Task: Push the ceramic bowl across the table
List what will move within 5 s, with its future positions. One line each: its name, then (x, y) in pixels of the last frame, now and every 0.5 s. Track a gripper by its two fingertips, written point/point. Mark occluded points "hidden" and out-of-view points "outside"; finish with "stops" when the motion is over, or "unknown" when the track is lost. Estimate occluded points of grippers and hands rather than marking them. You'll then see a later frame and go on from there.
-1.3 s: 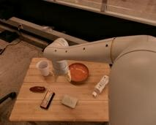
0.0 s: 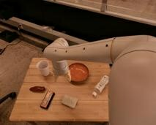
orange ceramic bowl: (78, 73) (78, 73) (78, 73) (78, 73) (78, 73) (78, 73) (78, 73) (78, 73) (78, 74) (78, 77) (76, 81)
robot's right gripper: (56, 83)/(71, 81) (56, 83)/(71, 82) (58, 81)/(73, 79) (66, 76)/(80, 74) (73, 76)/(86, 75) (74, 78)/(86, 77) (74, 78)/(85, 77) (73, 79)/(85, 79) (73, 82)/(84, 82) (71, 86)/(83, 86) (69, 90)/(82, 91)

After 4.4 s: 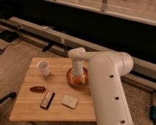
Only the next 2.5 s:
orange ceramic bowl: (78, 77) (76, 81) (75, 84) (73, 87) (71, 89) (68, 91)
beige sponge: (70, 101) (70, 102) (69, 103) (69, 104) (67, 106) (65, 108)
robot's right gripper: (72, 85)/(84, 85) (70, 90)/(82, 90) (68, 93)/(81, 94) (65, 97)/(78, 98) (61, 100)/(74, 100) (57, 100)/(71, 99)

